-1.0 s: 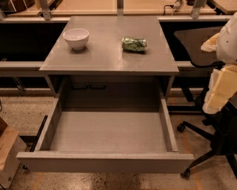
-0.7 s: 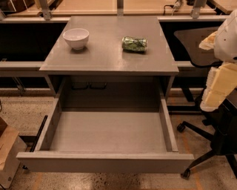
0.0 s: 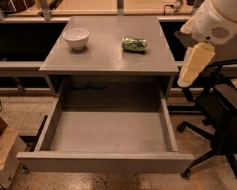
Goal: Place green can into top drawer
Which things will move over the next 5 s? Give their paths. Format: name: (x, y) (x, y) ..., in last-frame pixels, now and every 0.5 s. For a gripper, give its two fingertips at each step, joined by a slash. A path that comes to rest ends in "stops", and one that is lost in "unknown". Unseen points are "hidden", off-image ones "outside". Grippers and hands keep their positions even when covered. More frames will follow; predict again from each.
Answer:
green can: (134, 44) (134, 44) (134, 44) (134, 44) (134, 44) (134, 44) (134, 44) (133, 44) (129, 44) (119, 48) (107, 54)
robot gripper: (183, 84)/(182, 30) (168, 66)/(170, 25) (153, 47)/(157, 19) (149, 48)/(154, 20) (140, 50)/(145, 21) (134, 53)/(140, 22) (131, 55)/(140, 29) (130, 56)/(140, 32) (127, 57)/(136, 37) (127, 53)/(130, 42) (129, 49)/(127, 46)

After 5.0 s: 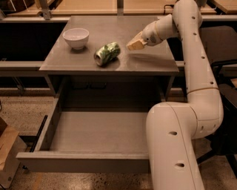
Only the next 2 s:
green can: (107, 54) (98, 113) (96, 141) (113, 145) (117, 143)
robot gripper: (129, 49)/(127, 46) (128, 46)/(126, 43) (127, 43)/(124, 40) (125, 45)/(124, 39) (122, 50)/(125, 35)

